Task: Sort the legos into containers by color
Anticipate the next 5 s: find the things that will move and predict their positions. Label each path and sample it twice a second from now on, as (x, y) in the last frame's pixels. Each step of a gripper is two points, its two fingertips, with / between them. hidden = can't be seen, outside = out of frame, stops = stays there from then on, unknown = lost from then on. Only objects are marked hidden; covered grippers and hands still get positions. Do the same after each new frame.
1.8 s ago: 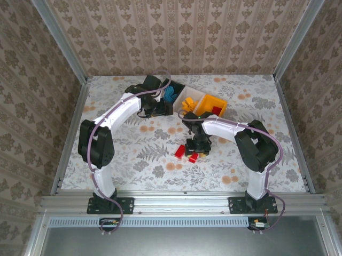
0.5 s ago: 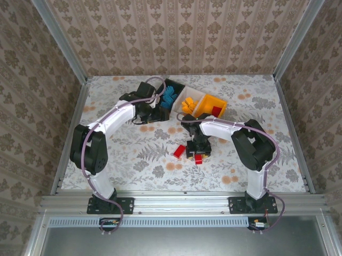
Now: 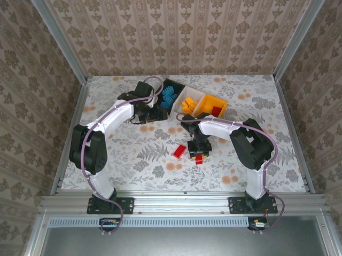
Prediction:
red lego brick: (199, 158) (201, 138) (203, 130) (205, 123) (206, 118) hidden (208, 110) (208, 110) (208, 110) hidden (208, 110)
square red lego brick: hidden (194, 147) (194, 147) (194, 147) (194, 147) (194, 147) (194, 147) (194, 147) (195, 147) (199, 127) (204, 118)
robot's left gripper: (152, 121)/(165, 119) (154, 118)/(166, 116) (157, 121)/(169, 119) (166, 125)/(179, 125) (171, 134)/(182, 138) (171, 143)/(182, 149) (163, 148)/(176, 154) (155, 146)/(169, 149) (153, 147)/(168, 149) (155, 142)/(170, 144) (168, 138)/(182, 144)
robot's right gripper: (195, 158)/(201, 157) (197, 139)/(204, 139) (206, 110)/(212, 112) (205, 109)/(215, 110) (199, 128)/(211, 129) (202, 146)/(214, 146) (194, 151)/(207, 149) (191, 151)/(201, 148) (193, 149)/(198, 147) (194, 129)/(200, 129) (206, 114)/(212, 115)

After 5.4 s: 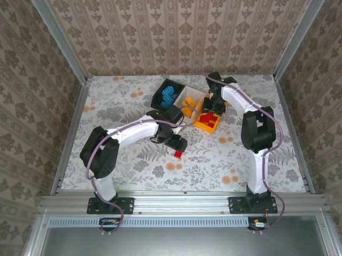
long red lego brick: (179, 151) (179, 151) (176, 151) (187, 135) (198, 118) (208, 107) (212, 111) (214, 113) stops
robot's left gripper: (169, 143)/(182, 149) (173, 145)/(184, 151) (173, 152)/(180, 155) (166, 145)/(171, 146) (183, 107)/(188, 106) (207, 107)/(212, 105) (202, 106)/(214, 103) (172, 109)/(189, 111) (132, 116)/(151, 117) (114, 119)/(134, 119) (105, 118)/(124, 117)
robot's right gripper: (206, 114)/(214, 115) (208, 115)/(218, 118) (211, 127)/(221, 130) (213, 125)/(222, 129) (218, 141)/(228, 147) (219, 141)/(229, 147) (219, 141)/(228, 147) (218, 138)/(229, 145) (223, 119)/(241, 119) (228, 118)/(246, 118) (224, 116)/(242, 115)

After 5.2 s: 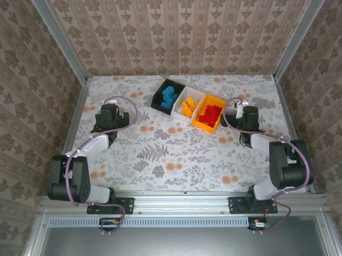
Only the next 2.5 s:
robot's left gripper: (104, 116)/(123, 115) (104, 115)/(122, 114) (100, 122)/(118, 121) (106, 123)/(124, 123) (103, 122)/(121, 121) (102, 122)/(121, 121)

